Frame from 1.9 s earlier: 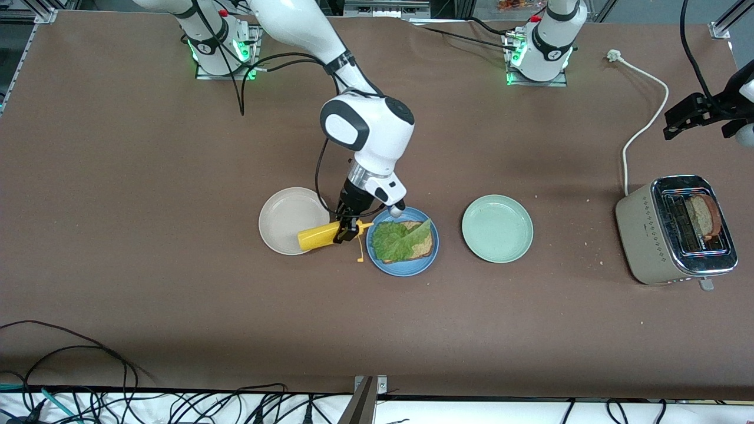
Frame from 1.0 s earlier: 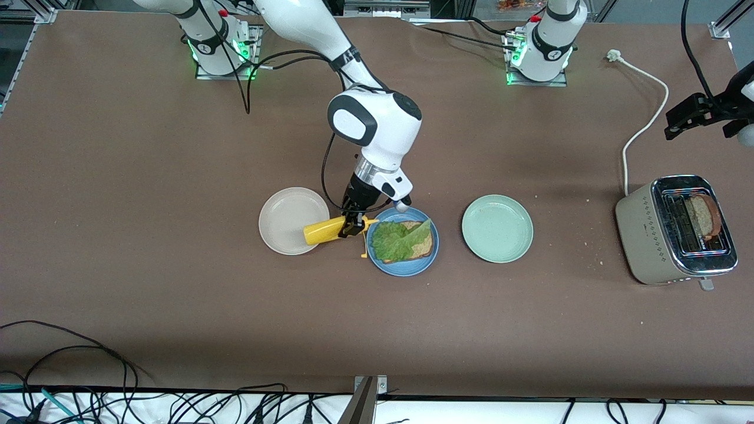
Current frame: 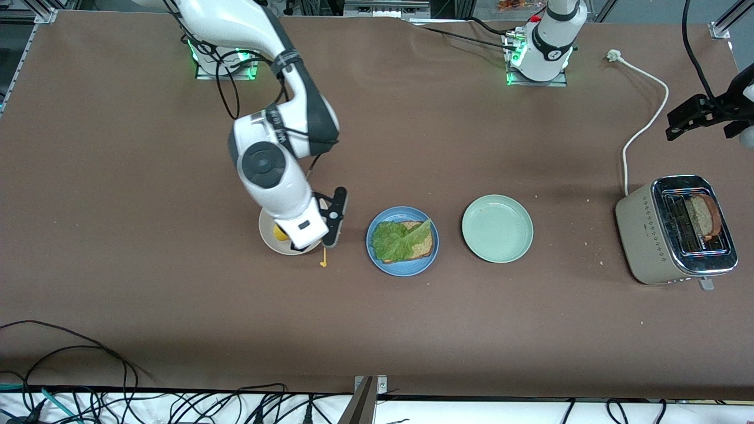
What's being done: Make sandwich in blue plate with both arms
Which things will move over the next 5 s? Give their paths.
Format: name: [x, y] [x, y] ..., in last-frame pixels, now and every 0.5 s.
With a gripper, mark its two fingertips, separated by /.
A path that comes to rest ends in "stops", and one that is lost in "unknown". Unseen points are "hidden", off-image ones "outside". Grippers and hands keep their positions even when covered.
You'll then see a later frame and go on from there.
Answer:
yellow mustard bottle: [291, 231] [278, 232] [261, 225] [244, 218] [234, 213] stops
toasted bread slice: [697, 218] [697, 218] [697, 218] [697, 218] [697, 218] [697, 218] [701, 218] [706, 219] [721, 206] [679, 209] [633, 213]
robot's left gripper: [669, 135]/[724, 133] [688, 168]/[742, 160] [716, 189]/outside [707, 203]/[749, 198] [699, 208]/[738, 204] [699, 209]/[726, 206] [709, 209]/[714, 208] [714, 209]/[717, 209] [741, 190]/[745, 190] outside [725, 174]/[729, 174]
robot's right gripper: [312, 236]/[313, 233] [280, 235]/[280, 231] [249, 232]/[248, 228] [241, 226]/[240, 220] [241, 209]/[239, 204] [243, 214]/[236, 198] [228, 225]/[216, 195] [191, 228]/[185, 196] [172, 228]/[175, 203] [141, 214]/[161, 199] [79, 194]/[112, 183]

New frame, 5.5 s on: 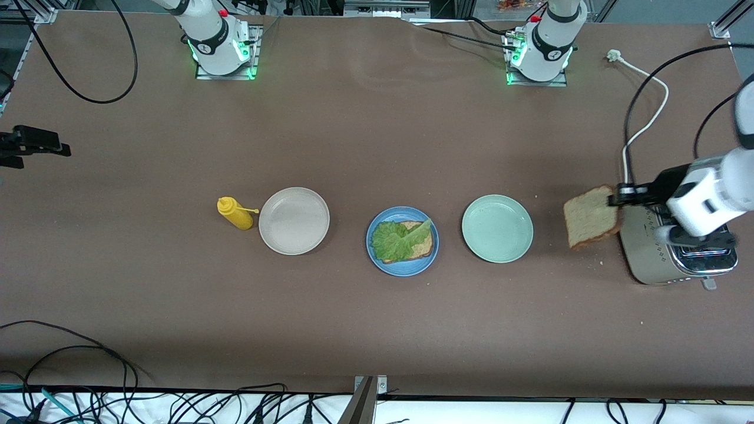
toasted bread slice: [591, 217] [493, 235] [431, 243] [399, 240] [393, 241] [397, 247] [405, 250] stops
robot's left gripper: [613, 199]/[617, 200] [508, 222]/[511, 222] [441, 232]/[444, 231] [408, 229]/[410, 228] [400, 228]/[402, 228] [412, 238]/[417, 237] [419, 248]/[442, 241] [447, 246]/[477, 242] [517, 243]/[548, 235] [605, 213]/[644, 202] [641, 147]/[686, 136]
robot's right gripper: [26, 163]/[69, 152] [42, 165]/[87, 156] [47, 148]/[93, 142] [52, 146]/[98, 139] [47, 137]/[93, 130] [40, 135]/[87, 129] stops

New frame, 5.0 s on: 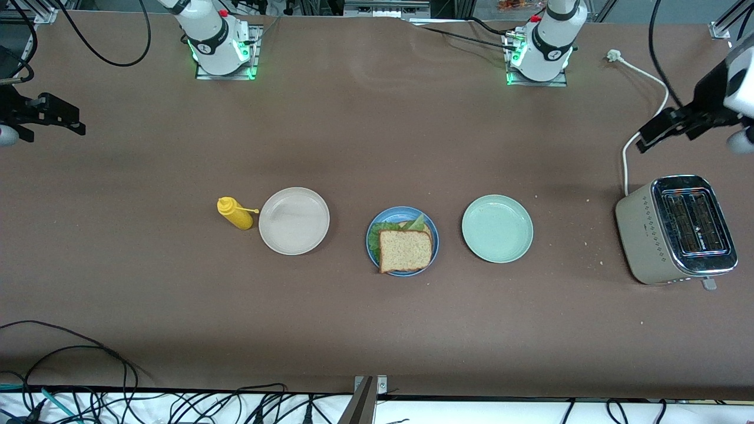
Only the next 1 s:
robot's left gripper: [639, 149]/[684, 137] [667, 123]/[715, 115] [665, 123]/[715, 119]

